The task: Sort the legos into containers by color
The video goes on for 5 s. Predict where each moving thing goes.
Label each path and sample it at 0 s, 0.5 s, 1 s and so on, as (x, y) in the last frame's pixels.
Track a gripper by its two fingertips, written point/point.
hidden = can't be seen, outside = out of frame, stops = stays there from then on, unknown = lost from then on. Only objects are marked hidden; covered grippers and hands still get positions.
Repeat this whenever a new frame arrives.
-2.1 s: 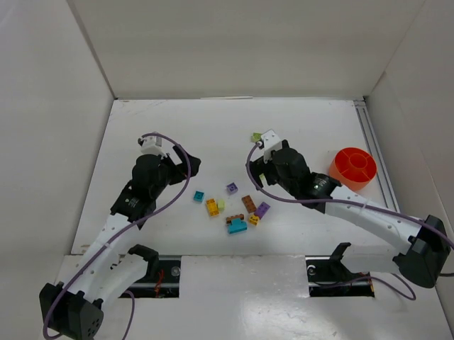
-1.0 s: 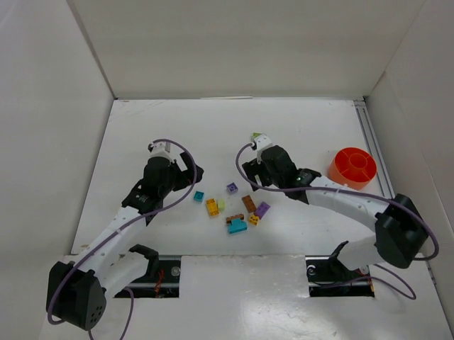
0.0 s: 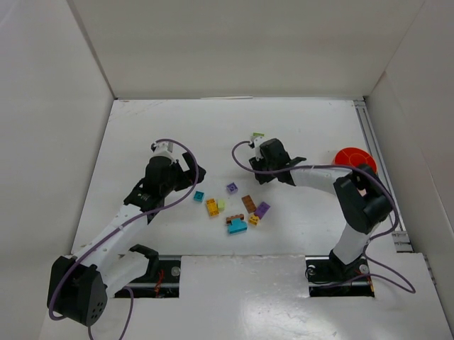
larger lime green brick: (258, 137) (258, 137) (258, 137) (258, 137) (258, 137) (258, 137) hidden hidden hidden (258, 140) (255, 148)
robot's left gripper: (183, 177)/(204, 170) (187, 175)/(208, 169) (198, 169)/(219, 166) (199, 167)/(220, 164) (199, 166)/(219, 163) (205, 149)/(226, 148) (243, 134)/(263, 137) (245, 137)/(265, 140) (254, 137)/(263, 139) (258, 144)/(267, 146) (251, 154)/(253, 155)
robot's right gripper: (256, 177)/(262, 173) (315, 146)/(323, 145) (332, 149)/(340, 147) (339, 153)/(348, 151) (339, 154)/(352, 152) (338, 147)/(354, 145) (329, 150)/(346, 147) (327, 152)/(344, 149) (327, 153)/(343, 150) (317, 155)/(331, 149) (261, 172)/(268, 156)

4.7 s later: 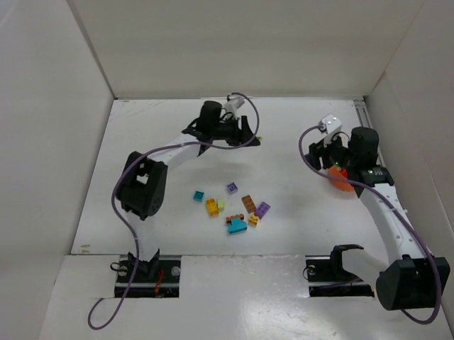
larger lime green brick: (258, 140) (253, 154) (251, 159) (251, 158) (250, 156) (274, 148) hidden hidden hidden (340, 164) hidden
robot's left gripper: (253, 142)/(259, 143) (251, 159)/(251, 161) (250, 160)/(249, 161) (251, 159)/(250, 161) (250, 158)/(250, 159) (247, 151)/(248, 156) (204, 146)/(222, 146) (191, 166)/(211, 163) (190, 171)/(210, 167) (190, 174)/(209, 169) (188, 177)/(207, 170)
robot's right gripper: (303, 155)/(316, 146) (258, 167)/(266, 151) (245, 175)/(251, 158) (245, 169)/(251, 154) (245, 163)/(249, 153) (258, 155)/(264, 147) (325, 150)/(334, 148) (336, 152)/(344, 150) (340, 154)/(348, 152) (340, 155)/(352, 152) (324, 150)/(337, 145)

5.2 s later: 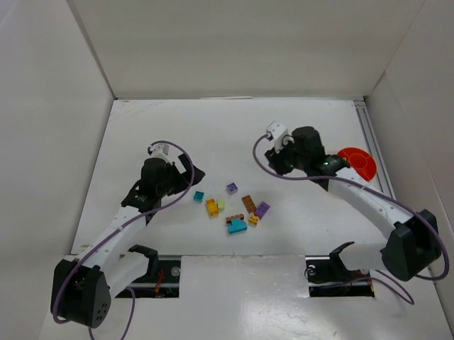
pale green brick: (221, 205) hidden hidden hidden hidden hidden hidden hidden hidden (343, 168) hidden
robot's left gripper: (184, 181)/(203, 172) (168, 189)/(186, 175) (168, 193)/(185, 179) (170, 194)/(187, 180) (177, 195)/(194, 183) (181, 192)/(199, 181) (183, 187)/(202, 177) (183, 187)/(203, 177) (184, 187)/(203, 177) (186, 190)/(206, 180) (190, 200)/(210, 193)
robot's right gripper: (270, 164)/(278, 155) (222, 196)/(233, 190) (216, 200)/(225, 198) (217, 201)/(223, 201) (234, 179)/(239, 178) (332, 153)/(339, 154) (340, 156)/(346, 156) (340, 152)/(346, 153) (340, 158)/(348, 159) (339, 151)/(353, 153) (332, 159)/(346, 159)

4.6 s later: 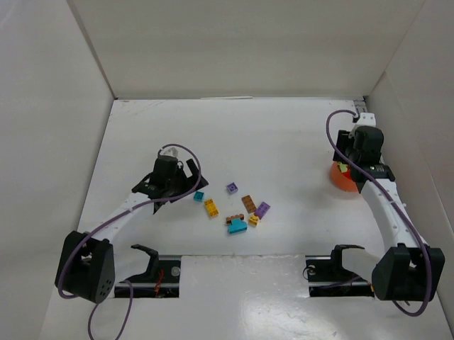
small teal square brick: (199, 196) (199, 196) (199, 196) (205, 188) (218, 171) (237, 151) (244, 144) (252, 141) (263, 139) hidden hidden
robot's left gripper: (186, 192)/(207, 182) (189, 200)/(208, 193) (194, 195)/(208, 191) (198, 195)/(205, 193) (216, 152)/(222, 149) (235, 142)/(240, 140) (238, 140)/(243, 138) (237, 143)/(248, 139) (221, 138)/(239, 131) (201, 143)/(221, 134) (197, 148)/(216, 140)
robot's right gripper: (338, 149)/(352, 150) (332, 160)/(346, 160) (332, 161)/(346, 162) (330, 163)/(344, 161) (261, 173)/(270, 160) (232, 160)/(241, 146) (235, 146)/(240, 140) (239, 145)/(244, 141) (294, 136)/(299, 134) (346, 150)/(353, 151) (353, 162)/(360, 163)

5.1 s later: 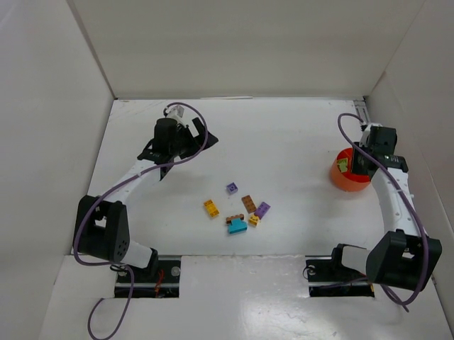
robot's left gripper: (198, 147)/(217, 139) (198, 146)/(217, 139) (198, 146)/(217, 138) (197, 145)/(216, 138) (198, 145)/(216, 138) (198, 150)/(217, 144) (190, 173)/(209, 165) (177, 192)/(196, 179) (177, 196)/(196, 184) (178, 197)/(198, 186) (179, 197)/(199, 187)
robot's right gripper: (354, 168)/(361, 169) (354, 175)/(361, 176) (354, 176)/(360, 176) (353, 175)/(359, 176) (352, 174)/(361, 175) (351, 169)/(361, 169) (323, 166)/(332, 163) (241, 197)/(244, 188) (238, 233)/(241, 223) (235, 233)/(240, 224) (234, 234)/(238, 224)

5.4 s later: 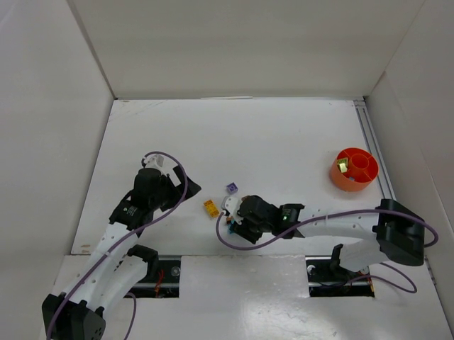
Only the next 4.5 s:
long teal brick: (238, 227) (237, 227) (233, 227) (225, 227) (220, 228) (223, 232) (226, 232) (222, 230) (219, 228) (227, 227)
brown plate with teal block: (235, 219) (234, 219) (230, 220) (223, 219) (219, 221) (220, 223) (221, 222) (217, 220) (214, 219) (215, 200)
robot's left gripper: (179, 197)/(199, 187) (180, 197)/(199, 187) (180, 197)/(199, 187) (180, 197)/(200, 187) (181, 197)/(201, 187) (203, 200)/(217, 200) (215, 212)/(218, 216) (216, 215)/(218, 218) (217, 217)/(218, 218) (217, 198)/(219, 197)
robot's right gripper: (241, 235)/(245, 225) (245, 237)/(249, 226) (240, 233)/(243, 225) (232, 232)/(234, 225) (227, 230)/(228, 225) (232, 231)/(232, 225) (236, 230)/(234, 224) (227, 224)/(226, 219) (227, 223)/(225, 218) (238, 238)/(237, 232)

